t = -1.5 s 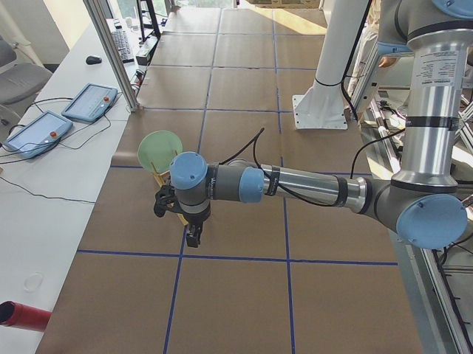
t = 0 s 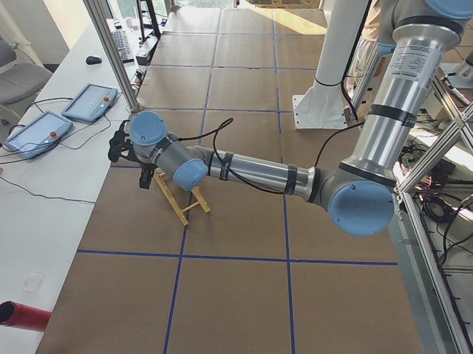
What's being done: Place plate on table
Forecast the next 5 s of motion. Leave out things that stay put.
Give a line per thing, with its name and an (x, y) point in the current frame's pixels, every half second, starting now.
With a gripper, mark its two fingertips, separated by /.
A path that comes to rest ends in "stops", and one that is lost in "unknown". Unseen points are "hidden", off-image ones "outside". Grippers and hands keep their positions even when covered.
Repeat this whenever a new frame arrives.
pale green plate: hidden (160, 151) (160, 151) (160, 151) (165, 133) (170, 116) (183, 109) (215, 124) (231, 132) (238, 137) (240, 138)
black robot gripper: (141, 187)/(148, 188) (159, 163)/(164, 164) (160, 153)/(166, 154) (160, 145)/(166, 144) (161, 124)/(166, 123) (161, 103)/(166, 102) (172, 94)/(176, 93) (206, 111)/(208, 108) (223, 119)/(225, 116) (232, 122)/(234, 119) (214, 126)/(217, 125)

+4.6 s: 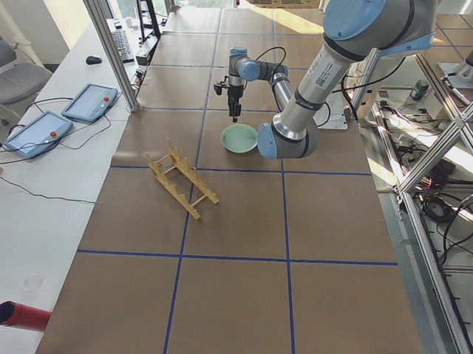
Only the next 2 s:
black robot gripper: (234, 122)/(236, 119) (208, 126)/(211, 127) (189, 187)/(194, 188) (178, 239)/(185, 241) (187, 259)/(195, 260)

